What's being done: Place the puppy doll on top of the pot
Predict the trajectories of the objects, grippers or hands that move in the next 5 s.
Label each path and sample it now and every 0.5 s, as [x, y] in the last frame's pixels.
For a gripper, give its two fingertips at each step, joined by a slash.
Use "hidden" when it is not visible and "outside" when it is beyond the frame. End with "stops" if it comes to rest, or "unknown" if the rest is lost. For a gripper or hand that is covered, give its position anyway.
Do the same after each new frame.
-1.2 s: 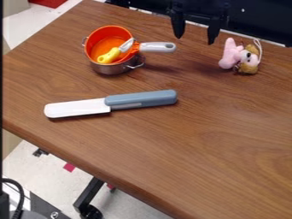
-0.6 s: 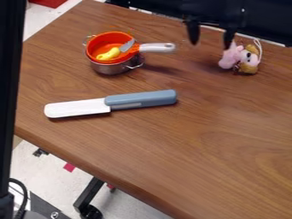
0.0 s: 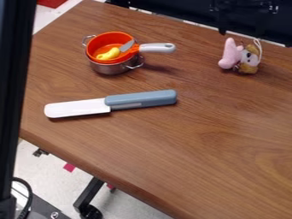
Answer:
pink plush puppy doll: [240, 57] [240, 57] [239, 57] [237, 56] [235, 53] [234, 49] [238, 38] [213, 28] [169, 15] [136, 18] [122, 38]
black robot gripper: [223, 35]/[258, 40] [242, 57]/[278, 63] [237, 61]/[271, 68] [235, 61]/[262, 67] [234, 58]/[252, 62] [234, 54]/[245, 56] [241, 43]/[251, 45] [214, 32]/[225, 33] [169, 17]/[178, 17] [133, 16]/[142, 18] [120, 39]/[129, 39]

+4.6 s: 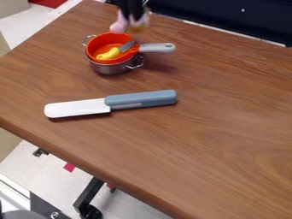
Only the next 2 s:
pink plush puppy doll: [130, 21] [120, 43] [118, 38] [116, 33] [112, 39]
steel pot: [113, 56] [117, 59] stops
black robot gripper: [127, 19]/[136, 21] [118, 44]/[127, 44] [114, 39]/[128, 38] [108, 31]/[134, 31] [108, 19]/[140, 17]

